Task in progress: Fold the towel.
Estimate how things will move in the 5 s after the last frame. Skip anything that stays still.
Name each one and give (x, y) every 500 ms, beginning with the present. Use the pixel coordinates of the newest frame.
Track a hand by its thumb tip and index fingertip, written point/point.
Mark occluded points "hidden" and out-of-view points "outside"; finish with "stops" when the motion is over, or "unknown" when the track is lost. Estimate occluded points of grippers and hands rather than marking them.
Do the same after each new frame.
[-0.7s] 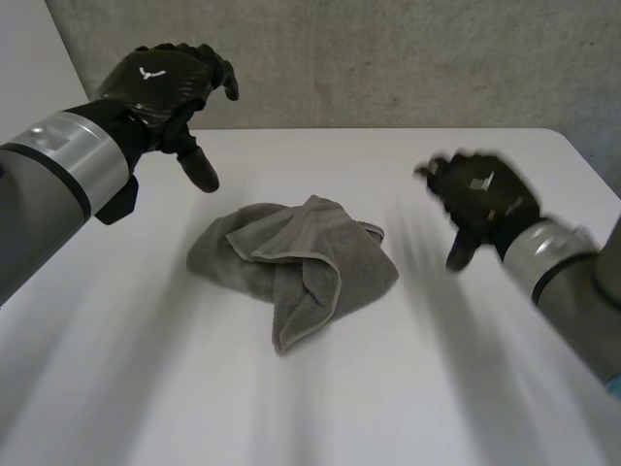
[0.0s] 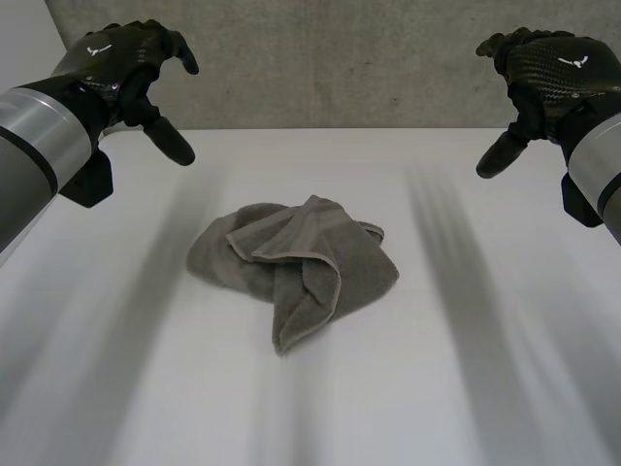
gray towel: (295, 262) (312, 275) (328, 288) (350, 306) (359, 313) (359, 313) (359, 313) (363, 296) (358, 287) (357, 290) (361, 297)
left robot hand: (188, 160)/(195, 72) (198, 177)/(206, 95) (208, 194)/(218, 119) (234, 225)/(249, 156) (264, 331)/(297, 262) (269, 383)/(302, 320) (274, 388)/(297, 344) (275, 336)/(292, 306) (265, 279)/(277, 257) (244, 270)/(258, 233) (242, 289)/(261, 234)
right robot hand: (482, 174)/(478, 52) (487, 216)/(472, 127) (491, 258)/(466, 202) (491, 302)/(450, 242) (441, 354)/(381, 271) (459, 382)/(413, 324) (471, 385)/(440, 346) (470, 340)/(449, 309) (441, 292)/(420, 262) (434, 297)/(397, 239) (453, 354)/(404, 266)

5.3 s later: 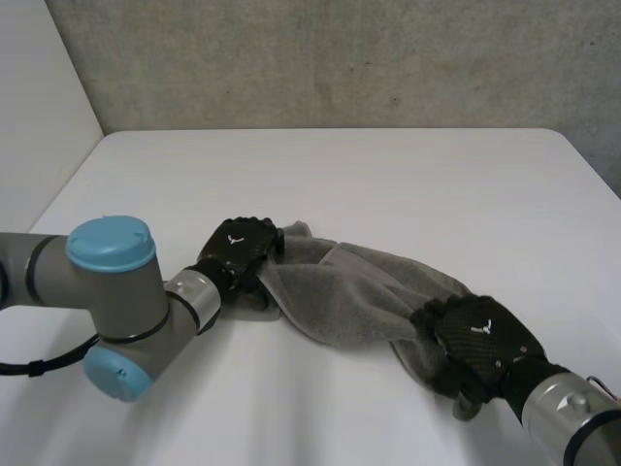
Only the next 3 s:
gray towel: (361, 303) (359, 303) (344, 271) (328, 240) (316, 240) (314, 245) (316, 237)
left robot hand: (262, 304)/(280, 252) (251, 262)/(263, 236) (235, 254)/(248, 227) (218, 245)/(233, 219) (214, 279)/(239, 250) (239, 315)/(258, 273) (190, 266)/(200, 238)
right robot hand: (462, 413)/(415, 322) (490, 390)/(456, 346) (469, 334)/(441, 298) (448, 278)/(425, 250) (440, 290)/(423, 269) (439, 306)/(424, 285) (472, 257)/(457, 235)

